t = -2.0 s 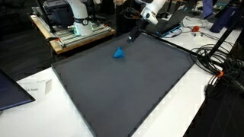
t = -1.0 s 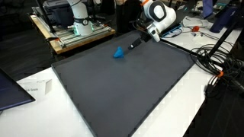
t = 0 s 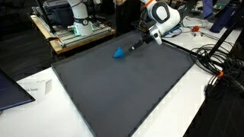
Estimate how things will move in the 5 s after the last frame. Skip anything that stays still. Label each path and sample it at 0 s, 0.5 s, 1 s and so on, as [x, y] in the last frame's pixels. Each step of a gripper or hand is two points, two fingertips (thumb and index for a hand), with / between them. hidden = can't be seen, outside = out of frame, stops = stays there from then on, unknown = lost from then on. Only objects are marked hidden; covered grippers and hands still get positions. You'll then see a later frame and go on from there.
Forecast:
gripper: [130, 51]/[131, 49] [128, 50]/[130, 46] [123, 49]/[126, 44] [118, 45]/[122, 39] [115, 45]/[117, 37] [112, 47]/[113, 39] [113, 48]/[113, 40] [112, 48]/[112, 40] [112, 48]/[112, 40] [112, 50]/[113, 41] [109, 51]/[114, 44]

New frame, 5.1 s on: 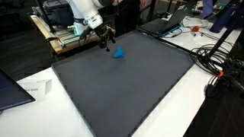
gripper: [109, 51]/[114, 44] [109, 50]/[116, 43] [110, 47]/[119, 41] [113, 45]/[123, 39] [113, 43]/[123, 39] [113, 45]/[123, 42] [113, 45]/[123, 42] [110, 42]/[121, 42] [112, 39]/[123, 39] [116, 37]/[127, 37] [118, 34]/[129, 35]

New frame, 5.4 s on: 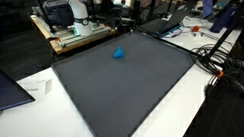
blue soft toy: [119, 53] [119, 53] [119, 53] [119, 53] [119, 53] [119, 53] [119, 53] [119, 54] [119, 51] [120, 38] [124, 23]
gripper: [117, 34]/[129, 35] [116, 34]/[128, 36] [115, 37]/[127, 38] [113, 44]/[125, 44] [112, 49]/[123, 47] [115, 51]/[126, 49] [114, 55]/[123, 54] [116, 56]/[121, 55] [118, 52]/[119, 52] [120, 39]/[121, 39] [123, 23]/[124, 23]

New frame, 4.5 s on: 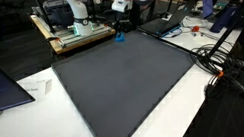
blue soft toy: [120, 37] [124, 22] [127, 14] [126, 35] [120, 62] [109, 64] stops
gripper: [120, 38]/[121, 37] [124, 22]/[125, 22] [127, 12]/[128, 12] [125, 8]/[132, 6] [118, 4]/[134, 1] [110, 8]/[126, 7] [110, 10]/[124, 8] [110, 10]/[122, 9] [110, 14]/[120, 15] [110, 24]/[119, 25] [109, 35]/[117, 38]

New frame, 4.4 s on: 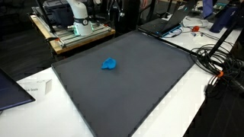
gripper: [111, 21]/[120, 22] [108, 33]/[116, 36] [114, 38]/[123, 42] [114, 45]/[123, 50] [111, 49]/[119, 55] [112, 48]/[120, 54] [111, 45]/[120, 52] [112, 43]/[120, 50] [114, 40]/[122, 47] [111, 40]/[119, 47] [106, 42]/[112, 49]

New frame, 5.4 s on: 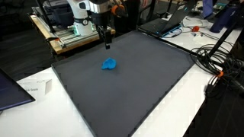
human hand on the left: outside outside outside outside [109, 4]/[106, 8] [107, 5]/[104, 9] [105, 6]/[102, 10] [103, 7]/[100, 10] [102, 4]/[99, 8] outside outside
gripper: [101, 42]/[107, 49] [99, 42]/[104, 50] [99, 45]/[104, 52] [98, 48]/[104, 56] [97, 52]/[102, 60] [97, 54]/[103, 62] [99, 56]/[105, 64] [98, 59]/[104, 67] [96, 60]/[101, 69] [94, 62]/[97, 72] [94, 61]/[96, 71]

